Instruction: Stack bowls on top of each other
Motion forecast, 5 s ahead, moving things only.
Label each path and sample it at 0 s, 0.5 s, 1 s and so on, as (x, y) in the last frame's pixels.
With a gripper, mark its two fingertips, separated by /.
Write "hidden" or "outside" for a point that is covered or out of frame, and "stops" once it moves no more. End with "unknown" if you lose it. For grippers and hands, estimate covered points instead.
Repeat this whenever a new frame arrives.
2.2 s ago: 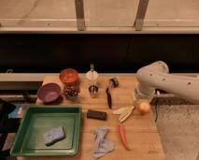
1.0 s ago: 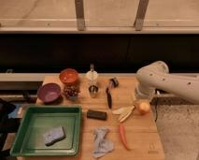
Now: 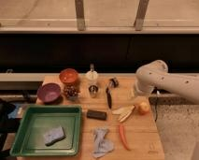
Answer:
robot's right gripper: (130, 99)/(148, 97) (120, 91)/(136, 86) (103, 81)/(118, 75) (101, 81)/(116, 75) (96, 77)/(111, 69) (86, 73)/(99, 64) (80, 73)/(91, 63) (73, 74)/(85, 64) (74, 74)/(85, 64) (70, 75)/(82, 67) (74, 75)/(85, 67)

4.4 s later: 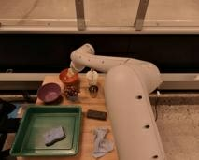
red bowl: (69, 77) (69, 77) (68, 77) (66, 80) (63, 82) (61, 76) (59, 71) (53, 75) (44, 85) (41, 90) (44, 91)
purple bowl: (49, 93) (49, 93) (49, 93) (47, 95) (45, 96) stops
robot's right gripper: (71, 75)/(82, 66) (74, 74)/(85, 66) (74, 79)/(86, 72) (71, 79)/(76, 75) (72, 77)/(72, 76) (71, 70)/(72, 70) (69, 63)/(69, 62) (61, 67)/(61, 66) (50, 77)/(50, 76) (48, 81)/(49, 80) (47, 87)/(53, 80)

